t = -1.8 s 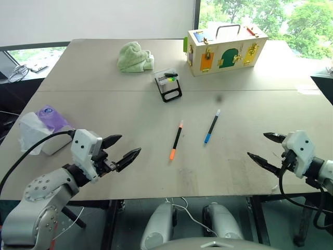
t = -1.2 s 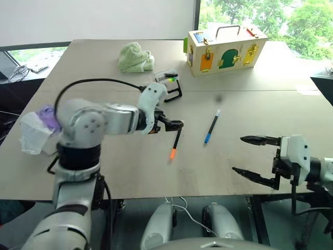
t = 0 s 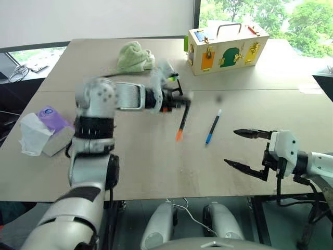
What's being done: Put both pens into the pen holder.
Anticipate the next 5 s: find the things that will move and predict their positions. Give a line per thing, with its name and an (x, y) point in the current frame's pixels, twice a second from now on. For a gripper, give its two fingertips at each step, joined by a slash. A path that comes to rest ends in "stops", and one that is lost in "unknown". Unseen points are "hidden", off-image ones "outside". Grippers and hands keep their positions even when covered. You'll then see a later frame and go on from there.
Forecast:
black pen with orange cap: (185, 116) (197, 58) (181, 57) (175, 65) (175, 71) (183, 58) (187, 62) (189, 75) (194, 85) (172, 61) (171, 69)
left gripper: (188, 100)/(190, 103) (199, 45)/(203, 51) (184, 43)/(188, 48) (180, 54)/(183, 59) (182, 62)/(184, 66) (181, 43)/(183, 46) (180, 42)/(182, 44) (181, 57)/(183, 60) (184, 69)/(186, 71) (164, 46)/(167, 48) (177, 58)/(179, 62)
right gripper: (233, 131)/(224, 159) (237, 112)/(222, 138) (238, 110)/(222, 136) (239, 105)/(221, 131) (241, 103)/(220, 128) (234, 99)/(212, 120) (218, 93)/(198, 109) (209, 93)/(195, 104) (207, 98)/(202, 103) (219, 97)/(205, 111) (231, 99)/(213, 115)

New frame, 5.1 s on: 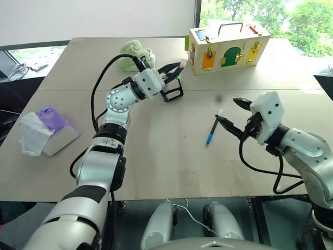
black pen with orange cap: (172, 73) (167, 80) hidden hidden (162, 79) (160, 79) (159, 79) (158, 79) (166, 79) hidden hidden
black pen with blue cap: (214, 127) (214, 127) (213, 126) (212, 126) (211, 126) (206, 127) (202, 128) (163, 123) (169, 122) stops
left gripper: (181, 63)/(184, 67) (174, 73)/(176, 78) (182, 76)/(190, 85) (195, 92)/(206, 100) (212, 117)/(217, 124) (206, 121)/(210, 127) (200, 125)/(202, 129) (152, 124)/(158, 134) (159, 119)/(163, 130) (175, 118)/(178, 126) (181, 119)/(183, 124)
right gripper: (233, 99)/(215, 115) (235, 98)/(216, 115) (243, 104)/(224, 119) (256, 110)/(236, 125) (265, 110)/(243, 125) (261, 123)/(241, 139) (257, 136)/(239, 154) (236, 144)/(223, 166) (233, 142)/(219, 162) stops

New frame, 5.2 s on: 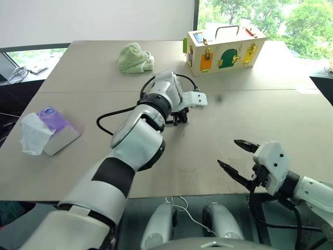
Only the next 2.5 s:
black pen with blue cap: (169, 122) (176, 94) (190, 62) (180, 79) (177, 76) (170, 75)
left gripper: (183, 119)/(185, 123) (185, 75)/(187, 78) (192, 44)/(197, 48) (190, 76)/(191, 80) (187, 69)/(190, 78) (181, 53)/(190, 81)
right gripper: (234, 141)/(217, 160) (227, 133)/(213, 153) (226, 114)/(212, 134) (232, 101)/(213, 122) (235, 102)/(215, 123) (237, 103)/(217, 123)

